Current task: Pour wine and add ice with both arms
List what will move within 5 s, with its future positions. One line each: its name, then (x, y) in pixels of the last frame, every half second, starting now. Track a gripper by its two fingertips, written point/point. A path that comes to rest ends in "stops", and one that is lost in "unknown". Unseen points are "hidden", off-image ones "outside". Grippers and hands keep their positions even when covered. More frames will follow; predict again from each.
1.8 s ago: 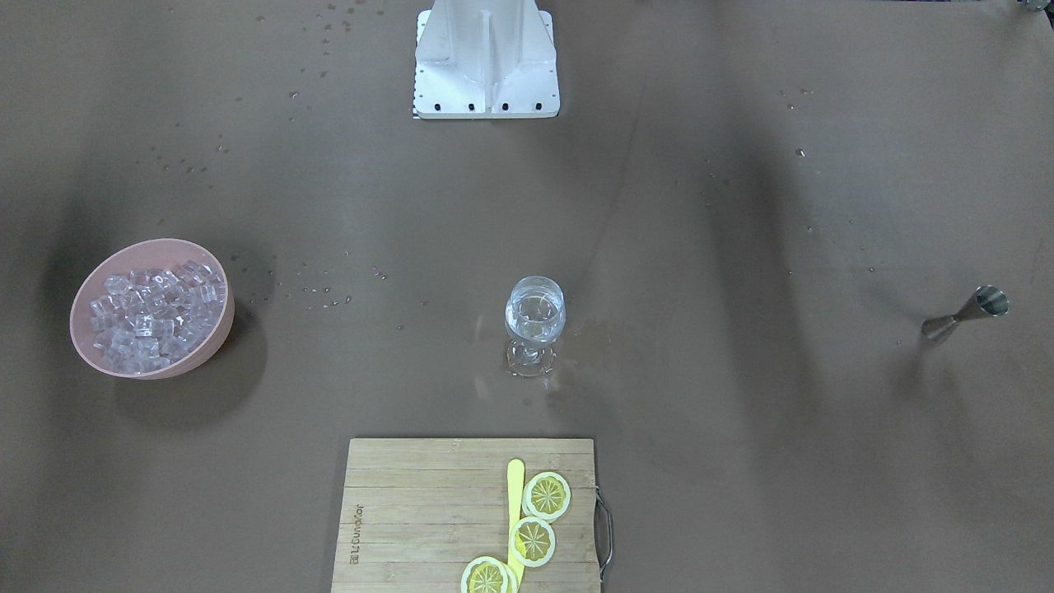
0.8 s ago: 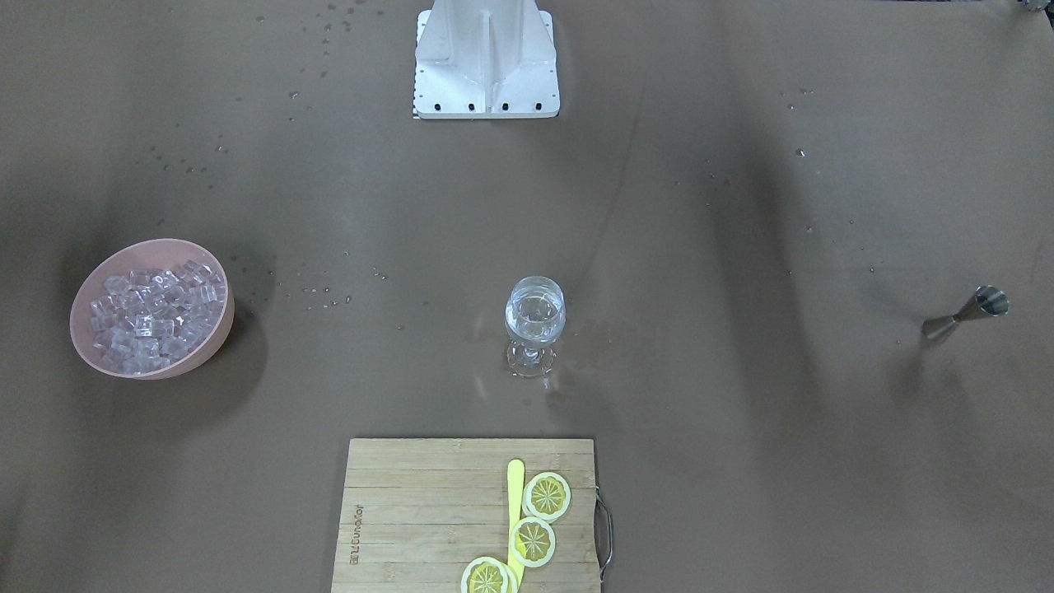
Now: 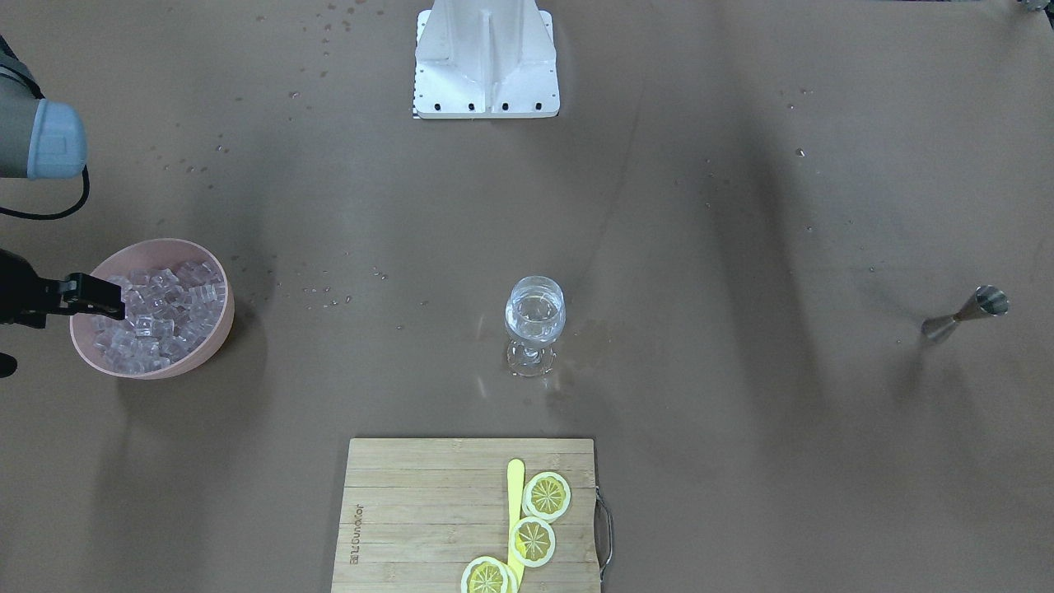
robot's left gripper: outside outside outside outside outside outside/(1032, 226) outside/(1015, 248) (1037, 257)/(989, 265) (1017, 274)/(967, 283) (1002, 289)/(952, 300) (993, 298)/(943, 310)
robot's right gripper: (119, 313)/(46, 322) (146, 304)/(76, 309) (165, 302)/(98, 305) (167, 311)/(114, 314) (164, 327)/(115, 331) (157, 334)/(120, 338) (141, 338)/(139, 338) (137, 335)/(137, 335) (146, 333)/(121, 335) (160, 321)/(101, 325) (167, 319)/(119, 322)

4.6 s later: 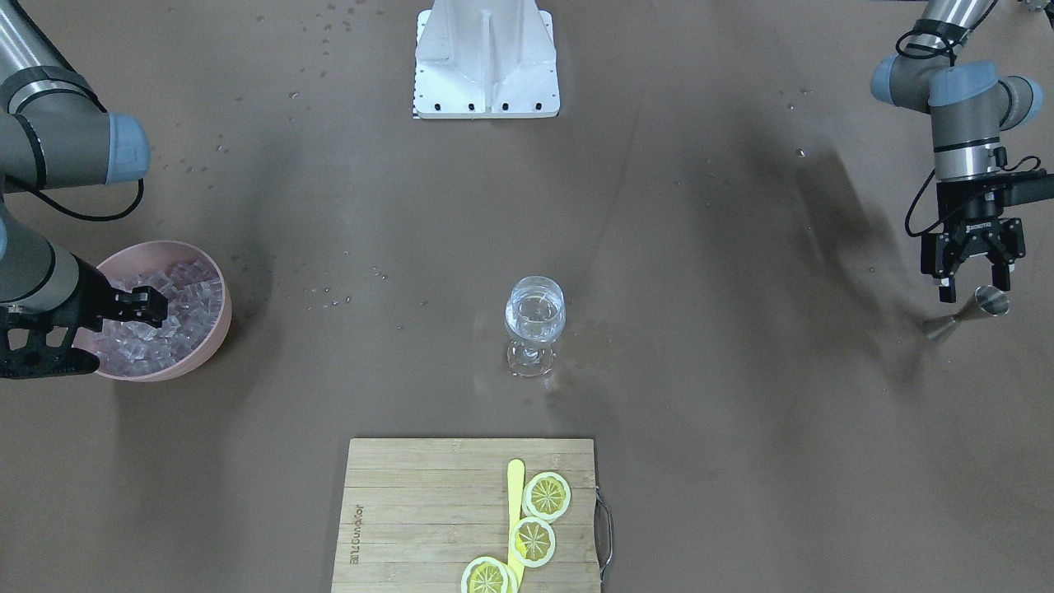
robot's left gripper: (1000, 291)/(950, 302) (991, 300)/(941, 311) (981, 306)/(931, 317) (986, 309)/(939, 321) (981, 316)/(940, 326) (974, 323)/(939, 332) (979, 326)/(945, 335) (977, 331)/(954, 338) (977, 336)/(961, 340) (979, 338)/(968, 341) (983, 339)/(973, 342)
robot's right gripper: (161, 321)/(103, 325) (168, 318)/(121, 322) (159, 319)/(139, 321) (154, 318)/(152, 318) (163, 318)/(149, 319) (175, 319)/(131, 324) (160, 325)/(113, 329) (142, 331)/(108, 334) (144, 331)/(110, 333) (152, 330)/(111, 334) (151, 335)/(122, 338)

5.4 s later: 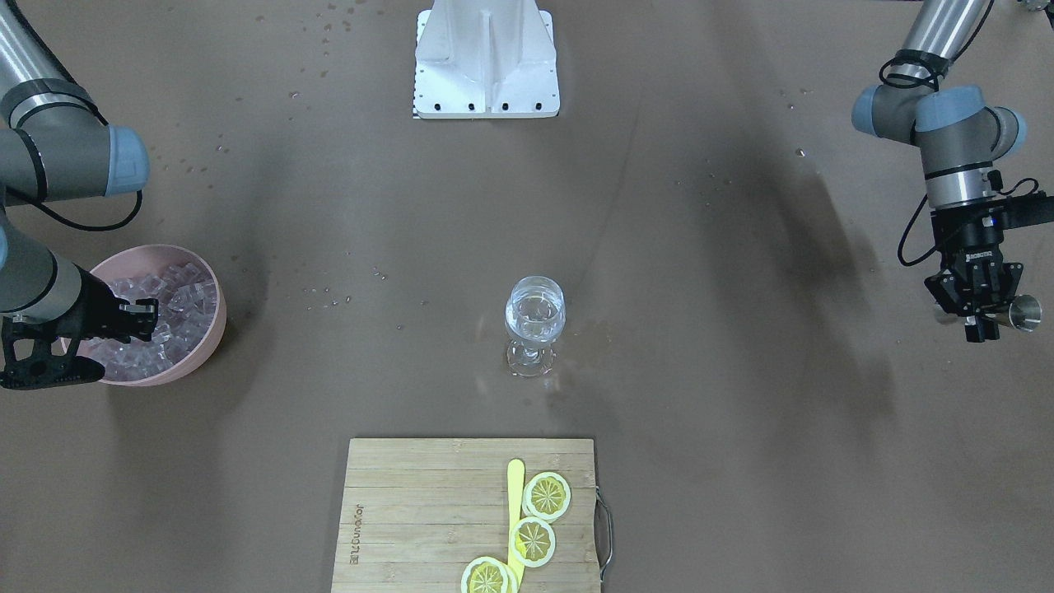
steel jigger: (991, 313) (953, 320) (915, 326) (862, 326) (758, 303) (668, 265) (648, 253) (627, 252) (615, 255) (606, 259) (593, 259)
robot's left gripper: (989, 340)/(978, 342) (991, 335)/(977, 337) (954, 352)/(937, 354) (860, 368)/(841, 371) (761, 352)/(743, 355) (692, 306)/(675, 309) (670, 292)/(655, 296) (648, 289)/(632, 293) (638, 294)/(623, 297) (629, 293)/(615, 297) (615, 290)/(602, 294)
robot's right gripper: (149, 335)/(133, 337) (143, 331)/(127, 333) (124, 323)/(106, 325) (120, 317)/(102, 319) (147, 314)/(127, 316) (158, 314)/(138, 316) (156, 318)/(136, 321) (156, 321)/(136, 323) (169, 321)/(150, 323) stops

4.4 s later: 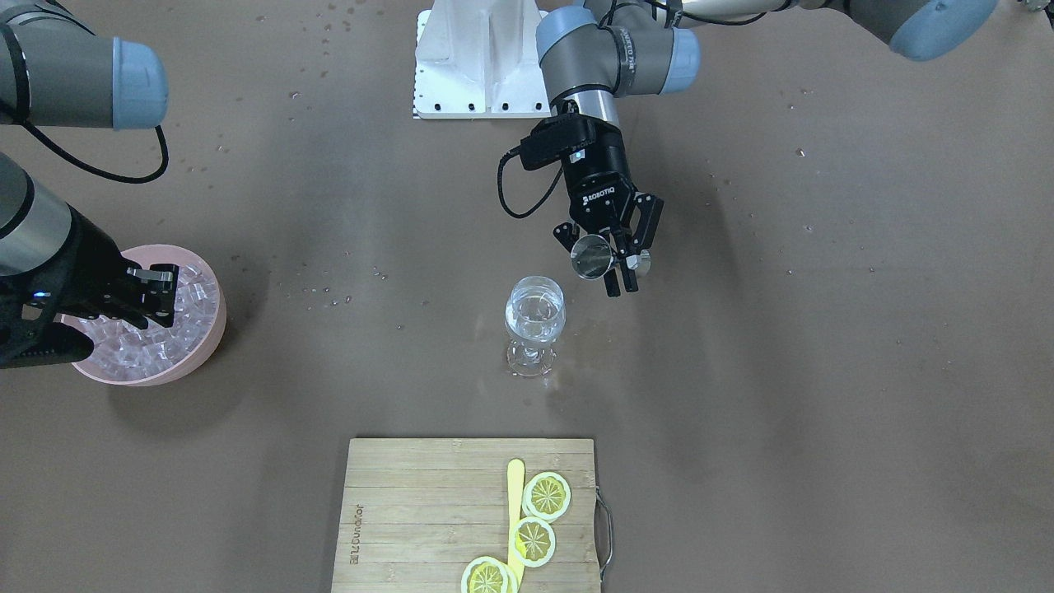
steel jigger: (608, 259) (595, 259) (583, 260) (578, 263) (579, 264) (582, 264) stops
robot's left gripper: (631, 294)/(617, 297) (616, 290)/(603, 294) (607, 291)/(595, 295) (603, 292)/(592, 296) (603, 290)/(592, 294) (607, 290)/(597, 294) (619, 291)/(609, 294) stops

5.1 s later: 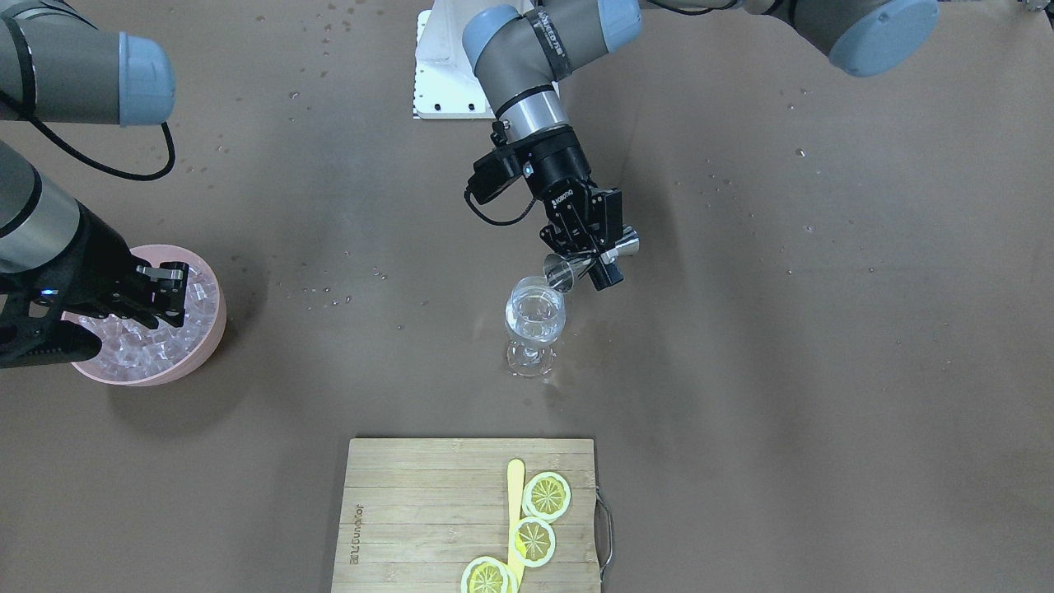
steel jigger: (588, 260) (586, 257) (609, 240) (718, 250) (850, 269) (983, 288) (1037, 294) (1050, 294) (1044, 292) (1015, 287) (1004, 284)
robot's left gripper: (617, 285)/(607, 289) (614, 284)/(604, 288) (631, 268)/(618, 272) (705, 272)/(687, 278) (874, 313)/(853, 318) (1021, 331)/(1002, 335) outside/(1044, 330) outside outside/(1052, 322) (1014, 316)/(1002, 318) (1007, 312)/(996, 314)
robot's right gripper: (182, 320)/(163, 322) (183, 320)/(163, 322) (186, 320)/(166, 322) (252, 327)/(233, 327) (381, 338)/(363, 337) (505, 329)/(487, 327) (558, 318)/(540, 316) (559, 317)/(542, 315) (561, 311)/(542, 310) (563, 309)/(497, 303) (429, 358)/(352, 356)

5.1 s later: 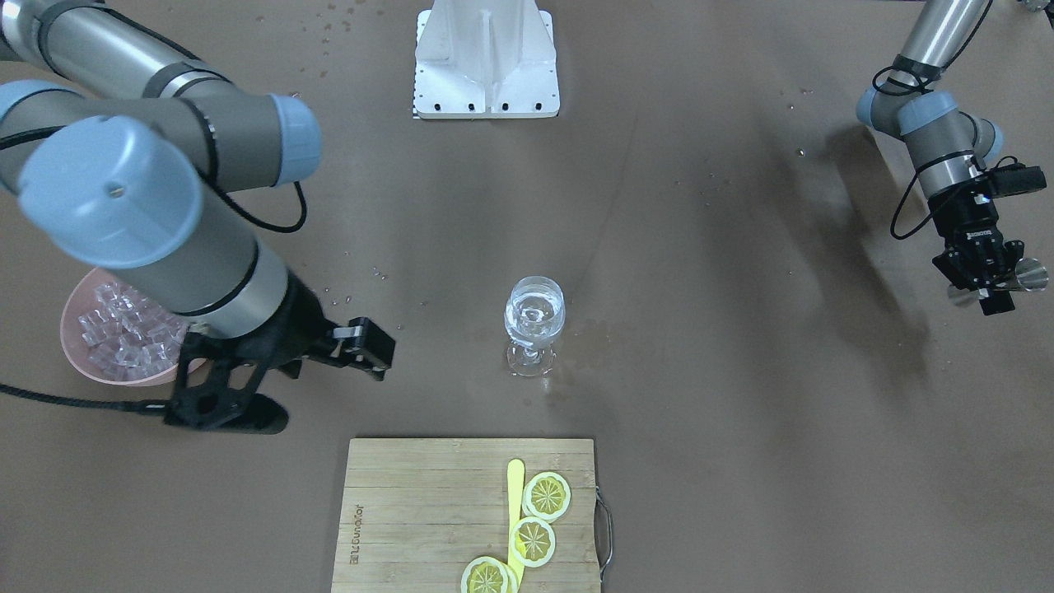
steel jigger: (1001, 283) (995, 286) (988, 289) (984, 291) stops
robot's left gripper: (1006, 312)/(995, 314) (998, 314)/(987, 316) (985, 317)/(974, 319) (988, 317)/(977, 319) (987, 318)/(976, 320) (981, 323)/(971, 325) (988, 323)/(977, 325) (997, 322)/(986, 325) (994, 322)/(983, 325) (989, 323)/(978, 325) (983, 323)/(972, 325)
robot's right gripper: (383, 374)/(306, 373) (162, 424)/(79, 428) outside outside outside outside outside outside outside outside outside

